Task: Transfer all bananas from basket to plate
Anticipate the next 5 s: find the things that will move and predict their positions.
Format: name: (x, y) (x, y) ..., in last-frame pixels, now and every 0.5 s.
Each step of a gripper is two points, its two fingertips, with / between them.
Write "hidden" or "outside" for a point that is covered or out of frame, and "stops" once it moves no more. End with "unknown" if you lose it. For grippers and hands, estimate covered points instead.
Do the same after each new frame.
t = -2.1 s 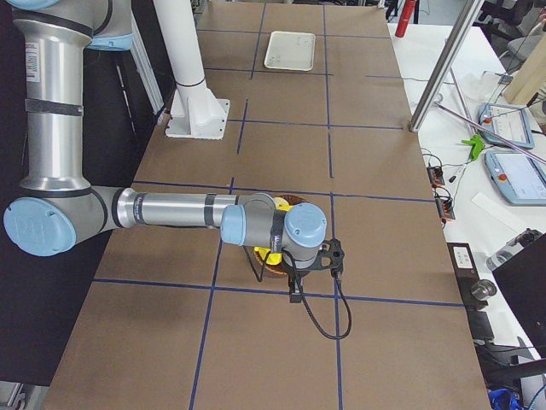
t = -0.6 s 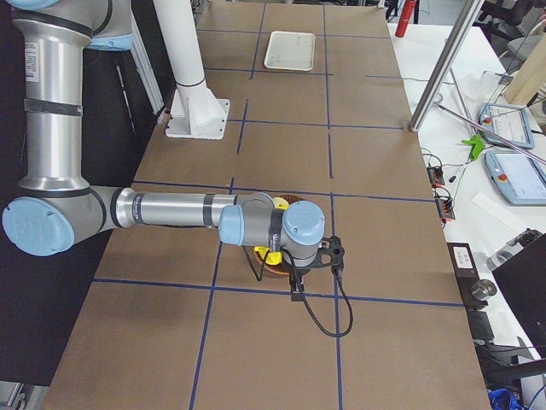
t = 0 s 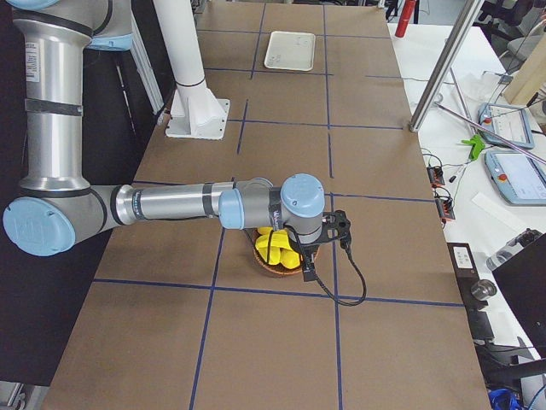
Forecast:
yellow banana: (290, 243) (290, 243) (290, 243) (290, 243) (290, 243) (291, 243) (292, 242) (292, 236) (292, 229) (300, 216) (324, 189)
robot's right gripper: (303, 244)/(308, 275) (293, 233)/(295, 264) (287, 228)/(286, 257) (277, 228)/(276, 254) (272, 229)/(273, 254) (268, 232)/(269, 255) (267, 238)/(268, 255) (268, 243)/(268, 253) (280, 230)/(280, 240) (285, 218)/(285, 229) (296, 201)/(296, 211)

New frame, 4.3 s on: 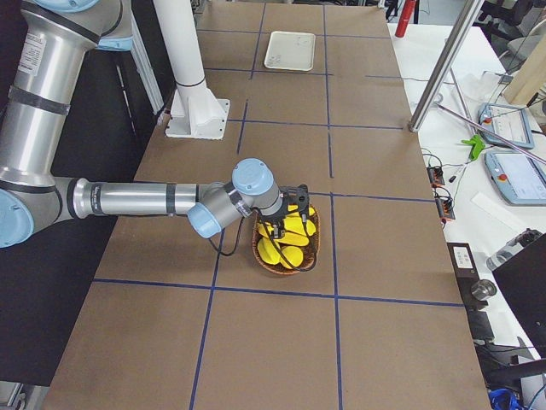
yellow banana: (293, 225) (316, 198) (340, 171) (345, 142) (329, 110) (314, 78) (312, 77) stops
robot's left gripper: outside outside outside/(310, 1) (318, 7)/(320, 12) (326, 15)/(327, 18) (331, 25)/(335, 26) (324, 45)/(333, 43) (319, 62)/(331, 58) (314, 74)/(327, 71) (310, 80)/(322, 77) (315, 81)/(319, 80)
robot's right gripper: (284, 220)/(284, 231) (289, 209)/(289, 220) (322, 173)/(321, 184) (342, 130)/(341, 140) (326, 96)/(324, 105) (300, 73)/(299, 81) (297, 73)/(296, 81) (297, 72)/(295, 81) (297, 71)/(295, 79) (296, 70)/(294, 78) (295, 66)/(293, 78)

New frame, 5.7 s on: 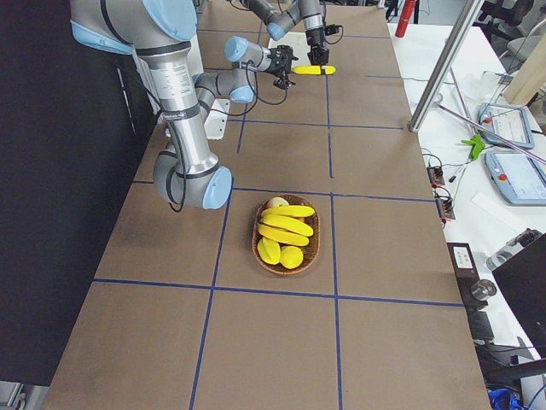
yellow banana: (313, 70) (306, 55) (301, 40) stops
yellow banana: (288, 224) (288, 224) (288, 224) (288, 224) (288, 224) (288, 224) (288, 224) (288, 224) (289, 223) (292, 222) (299, 210)
robot's left gripper: (319, 76)/(323, 76) (310, 59)/(311, 61) (303, 42)/(303, 45) (302, 39)/(301, 42) (302, 33)/(301, 40) (304, 22)/(305, 26) stops
robot's right gripper: (297, 61)/(295, 83) (308, 85)/(307, 105) (318, 110)/(318, 130) (322, 125)/(324, 146) (320, 133)/(322, 155) (301, 172)/(306, 194) (280, 199)/(279, 222) (282, 209)/(279, 233) (282, 209)/(279, 232) (281, 212)/(280, 227) (280, 215)/(280, 225)

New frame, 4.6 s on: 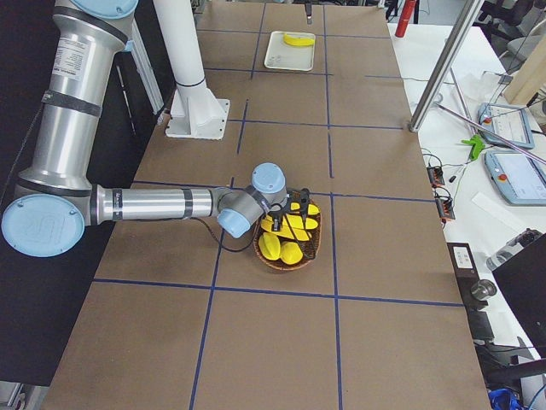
yellow banana: (293, 221) (301, 206) (309, 191) (321, 163) (335, 123) (325, 106) (316, 89) (313, 85) (311, 84) (309, 82) (308, 70)
robot's left gripper: (308, 21)/(309, 25) (308, 21)/(309, 25) (308, 21)/(309, 25) (313, 23)/(314, 26) (322, 35)/(327, 35) (320, 53)/(332, 50) (313, 74)/(327, 70) (308, 85)/(321, 80) (309, 91)/(319, 88) (313, 91)/(319, 89) (318, 86)/(323, 84)
robot's right gripper: (281, 213)/(280, 226) (281, 214)/(280, 224) (288, 197)/(288, 208) (313, 153)/(313, 164) (319, 116)/(318, 125) (307, 95)/(307, 104) (300, 84)/(300, 92) (297, 82)/(297, 90) (296, 81)/(296, 89) (295, 77)/(295, 89) (293, 70)/(293, 91)

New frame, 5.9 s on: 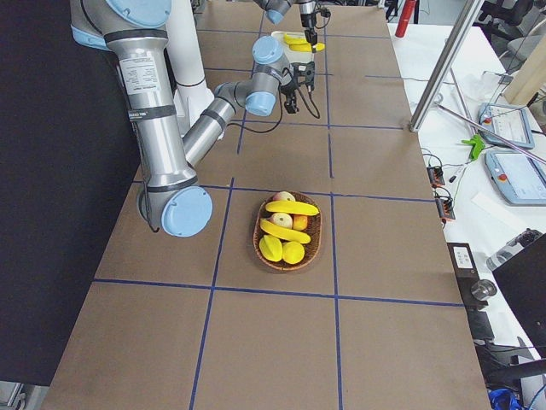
yellow banana: (293, 208) (293, 208) (293, 208) (293, 208) (293, 208) (293, 208) (293, 203) (293, 192) (296, 158) (300, 123) (304, 88)
robot's left gripper: (308, 48)/(310, 50) (300, 40)/(301, 43) (298, 36)/(301, 42) (298, 37)/(300, 42) (300, 39)/(301, 43) (302, 40)/(303, 44) (302, 40)/(303, 45) (302, 40)/(303, 45) (306, 42)/(308, 46) (315, 51)/(321, 50) (313, 59)/(323, 54)
robot's right gripper: (299, 89)/(297, 112) (300, 98)/(299, 120) (297, 112)/(296, 134) (286, 151)/(286, 172) (280, 182)/(278, 203) (286, 193)/(284, 213) (285, 202)/(284, 210) (288, 183)/(287, 191) (308, 139)/(307, 148) (306, 96)/(305, 105) (294, 83)/(293, 92)

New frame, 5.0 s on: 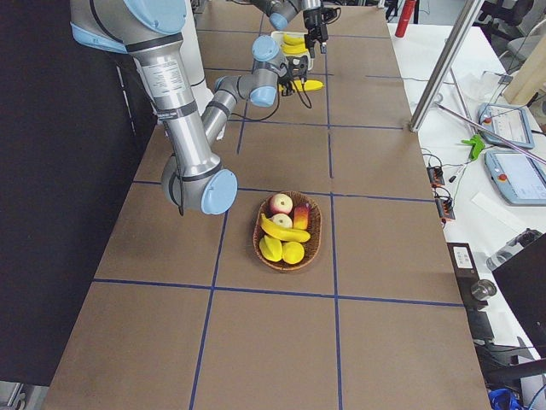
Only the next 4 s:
yellow banana: (305, 85) (303, 84) (302, 83) (303, 82) (304, 82) (304, 79) (301, 69) (298, 60) (295, 52)
robot's left gripper: (313, 60)/(323, 55) (310, 76)/(320, 71) (304, 87)/(314, 83) (305, 90)/(309, 88) (307, 89)/(310, 87) (313, 84)/(317, 83) (308, 62)/(310, 62) (299, 50)/(300, 52) (297, 46)/(301, 52)
robot's right gripper: (293, 83)/(293, 91) (290, 81)/(289, 89) (290, 81)/(289, 89) (290, 81)/(289, 89) (290, 75)/(289, 91) (291, 67)/(290, 89) (302, 86)/(300, 109) (301, 105)/(301, 128) (301, 119)/(301, 141)

